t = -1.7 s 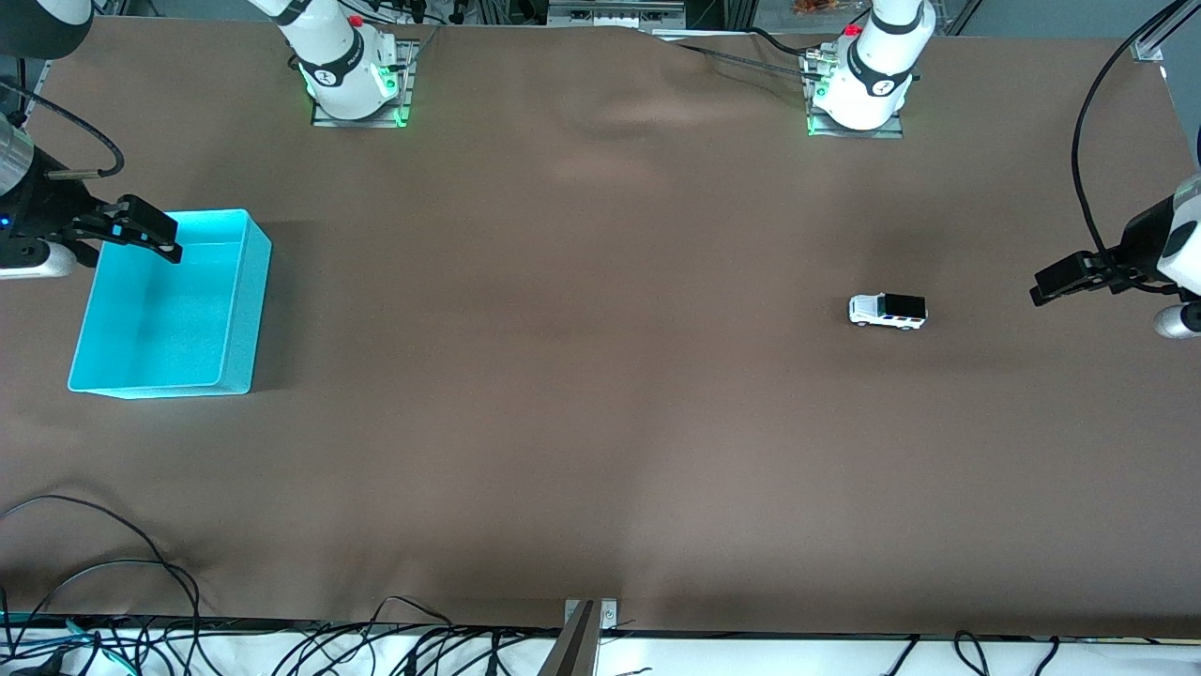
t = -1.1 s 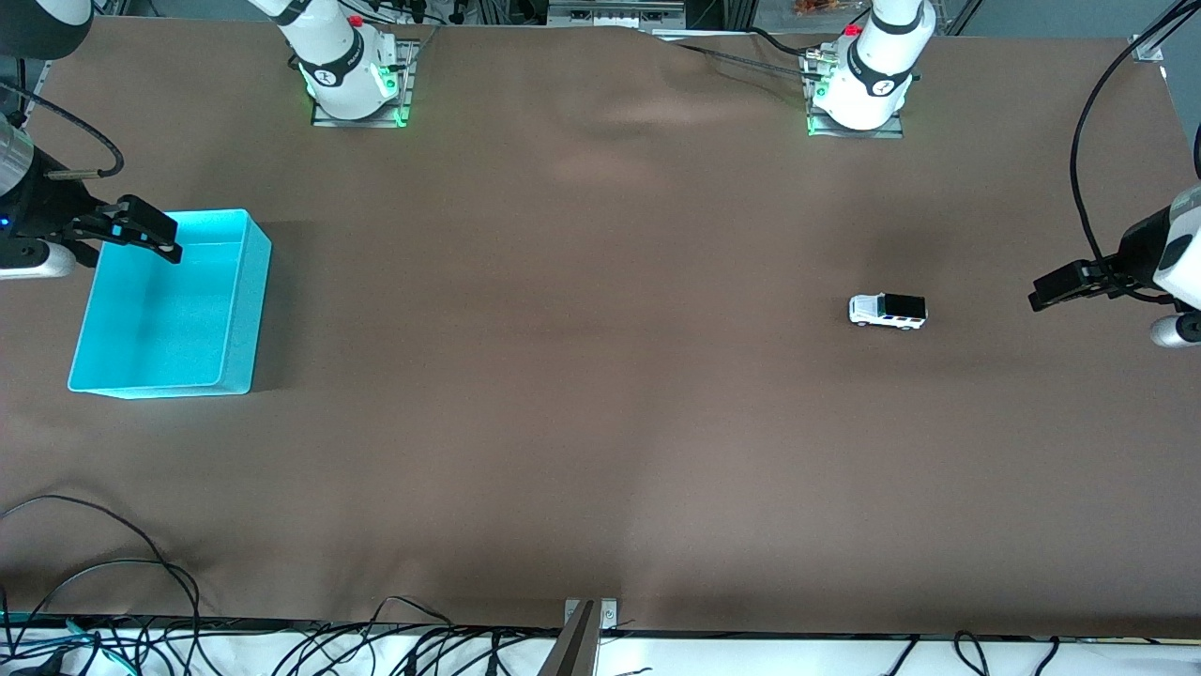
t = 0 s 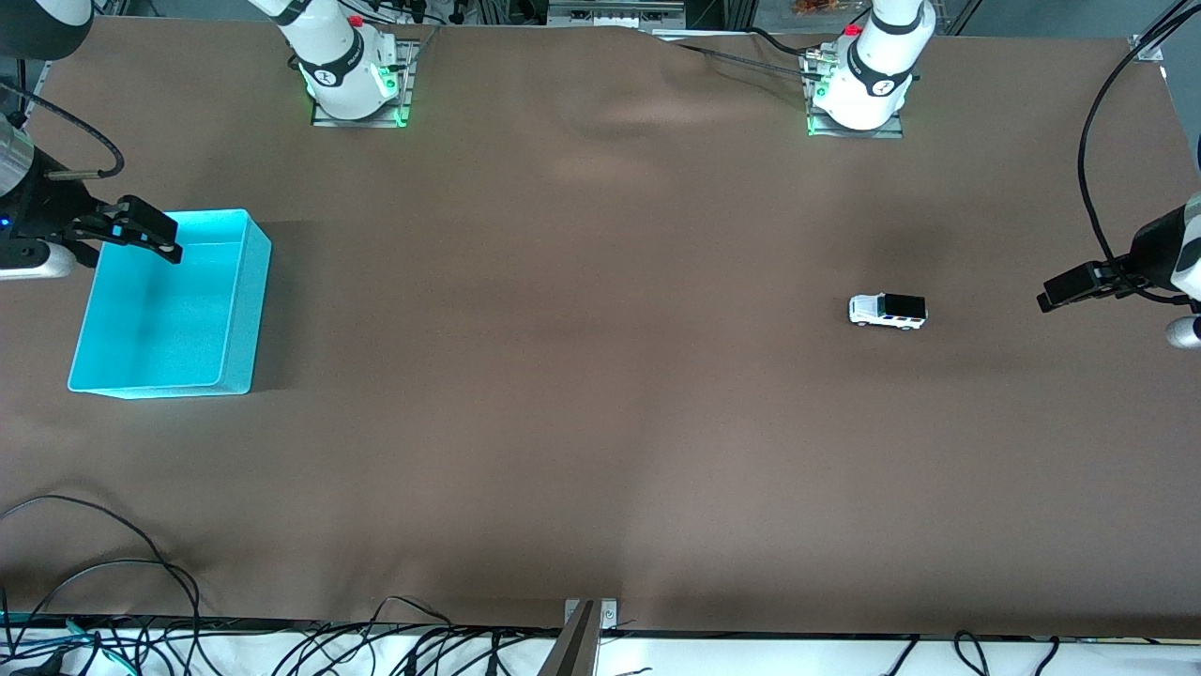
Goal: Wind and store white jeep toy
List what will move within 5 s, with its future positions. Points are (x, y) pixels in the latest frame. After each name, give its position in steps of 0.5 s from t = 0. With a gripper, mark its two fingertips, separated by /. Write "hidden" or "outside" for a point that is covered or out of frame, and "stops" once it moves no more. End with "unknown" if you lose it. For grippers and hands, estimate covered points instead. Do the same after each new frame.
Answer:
white toy jeep: (888, 310) (888, 310) (888, 310) (888, 310) (888, 310) (888, 310) (888, 310) (888, 310) (888, 311) (875, 314) (839, 311)
robot's left gripper: (1044, 303)/(1112, 290) (1043, 304)/(1111, 291) (1041, 305)/(1109, 292) (1016, 319)/(1070, 287) (976, 332)/(1005, 277) (949, 347)/(953, 290) (923, 329)/(921, 279) (909, 332)/(902, 285) (895, 329)/(890, 294) (882, 324)/(880, 301) (838, 322)/(835, 299)

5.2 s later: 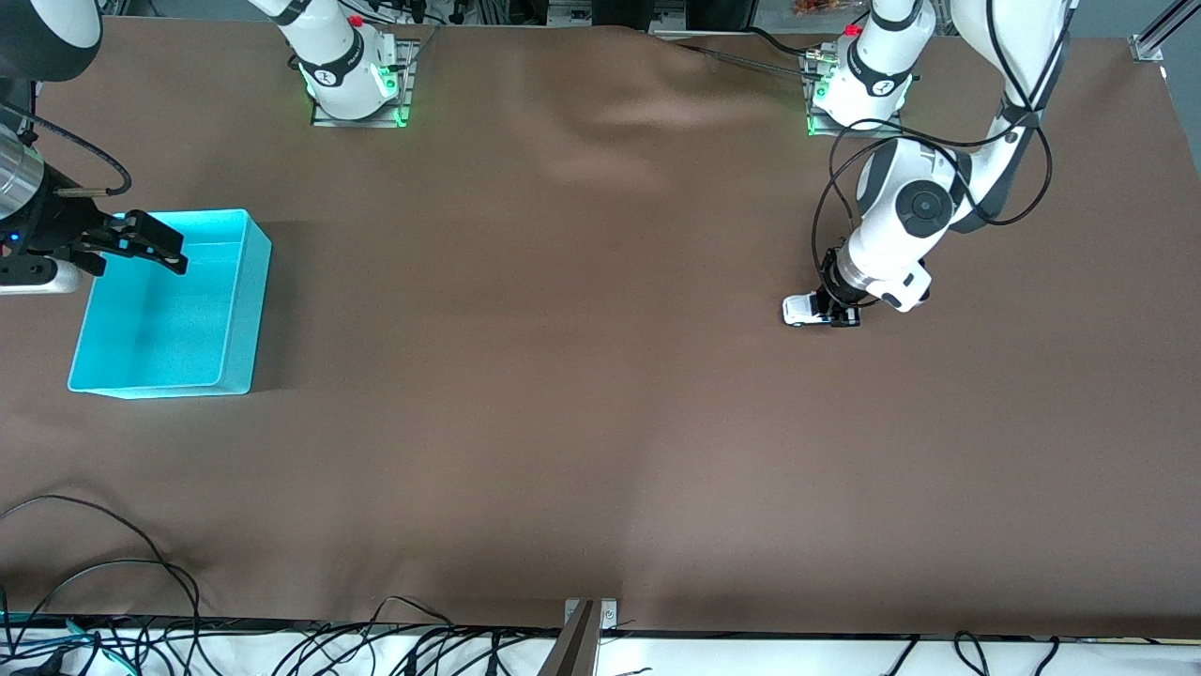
white toy jeep: (822, 310) (814, 311) (826, 313) (866, 317) (912, 320) (929, 321) (929, 321) (929, 321) (837, 317) (700, 315) (520, 315)
robot's left gripper: (824, 319)/(820, 296) (810, 320)/(807, 297) (827, 322)/(823, 299) (868, 327)/(864, 303) (921, 331)/(917, 307) (969, 333)/(966, 309) (989, 339)/(985, 299) (1072, 332)/(1076, 279) (1116, 335)/(1150, 284) (1131, 321)/(1194, 293) (1078, 324)/(1146, 307)

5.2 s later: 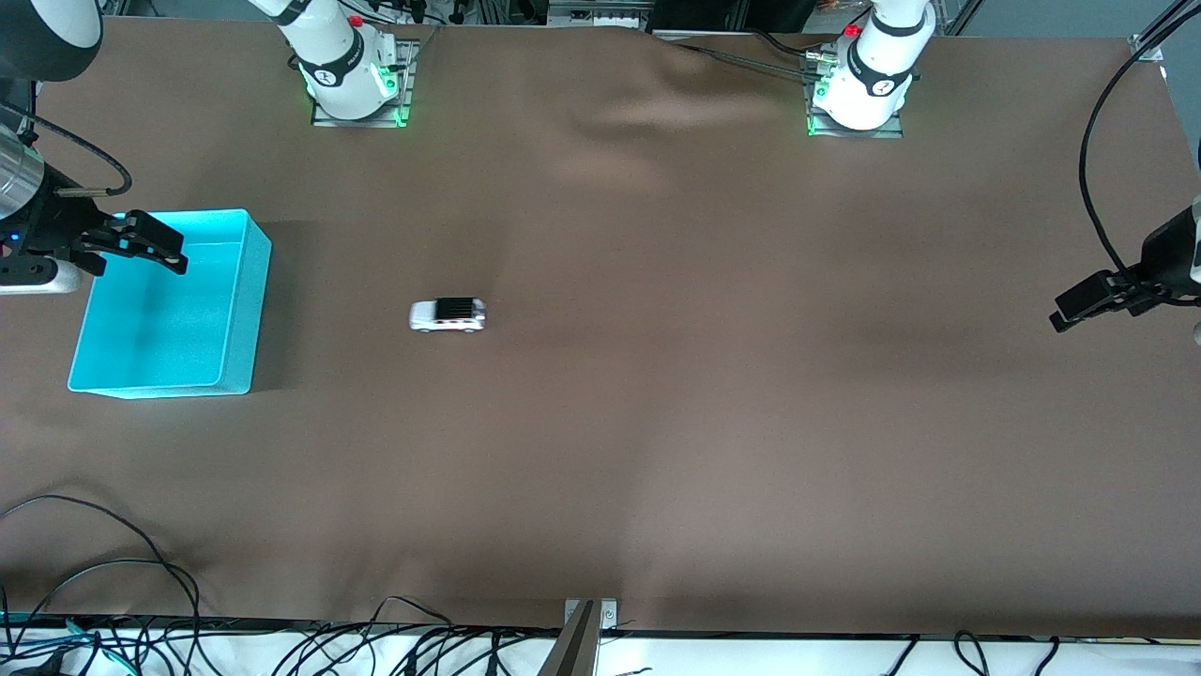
white toy jeep: (448, 315) (339, 315) (295, 315) stops
robot's right gripper: (107, 268)/(180, 267) (107, 268)/(180, 267) (107, 268)/(180, 267) (104, 268)/(177, 267) (107, 266)/(179, 265) (116, 268)/(187, 268) (157, 277)/(222, 277) (208, 277)/(265, 276) (242, 283)/(295, 281) (262, 283)/(310, 287) (270, 277)/(306, 303)

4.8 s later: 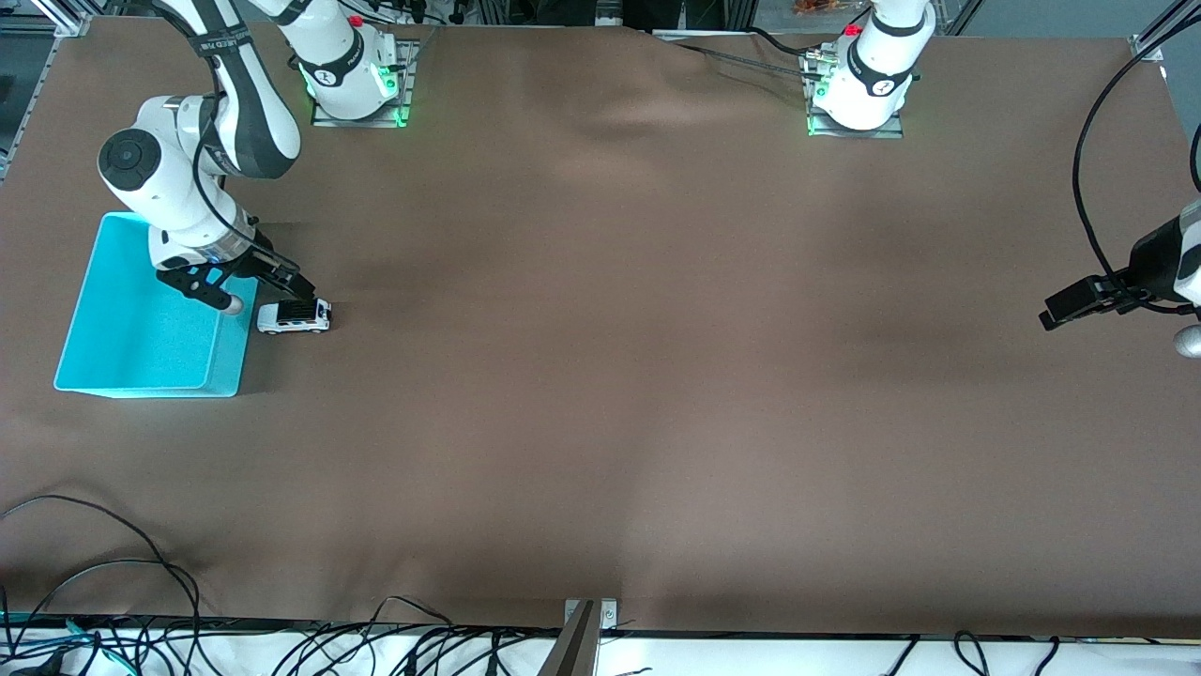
white toy jeep: (295, 315) (295, 315) (295, 315) (295, 315) (295, 316) (295, 320) (292, 325) (278, 321) (251, 303) (191, 283) (155, 271)
robot's right gripper: (268, 280)/(306, 299) (278, 277)/(310, 307) (282, 284)/(302, 321) (291, 289)/(303, 329) (293, 295)/(303, 336) (297, 304)/(303, 333) (297, 309)/(301, 333) (276, 308)/(284, 331) (252, 286)/(266, 308) (175, 266)/(198, 281) (146, 254)/(174, 263)

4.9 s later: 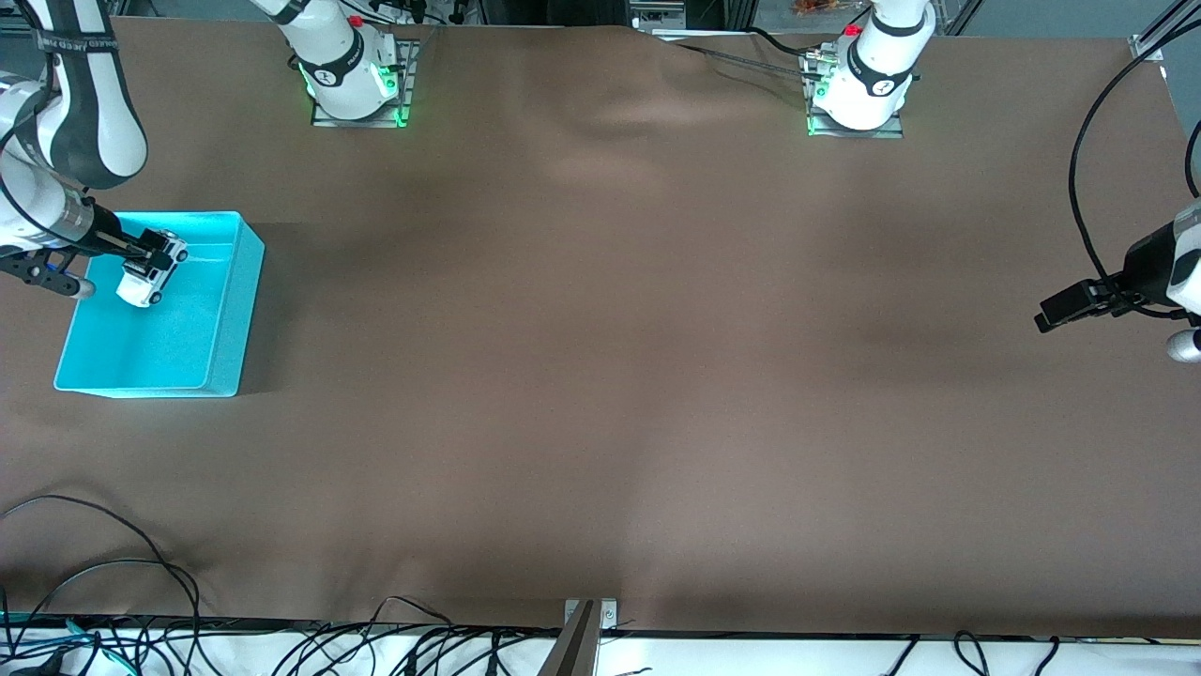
white toy jeep: (152, 269) (165, 280) (168, 286) (172, 291) (180, 292) stops
robot's left gripper: (1042, 324)/(1109, 309) (1050, 324)/(1118, 310) (1054, 316)/(1125, 303) (1052, 316)/(1123, 303) (1033, 320)/(1103, 308) (1019, 317)/(1090, 307) (997, 308)/(1069, 301) (1048, 253)/(1125, 241) (1063, 268)/(1136, 254) (1064, 271)/(1135, 257) (1105, 285)/(1167, 267)
robot's right gripper: (141, 253)/(168, 264) (152, 267)/(180, 275) (146, 272)/(174, 280) (166, 274)/(209, 288) (155, 265)/(206, 281) (141, 255)/(196, 274) (126, 247)/(183, 267) (136, 226)/(188, 246) (116, 200)/(173, 219) (127, 208)/(191, 222) (129, 213)/(196, 221)

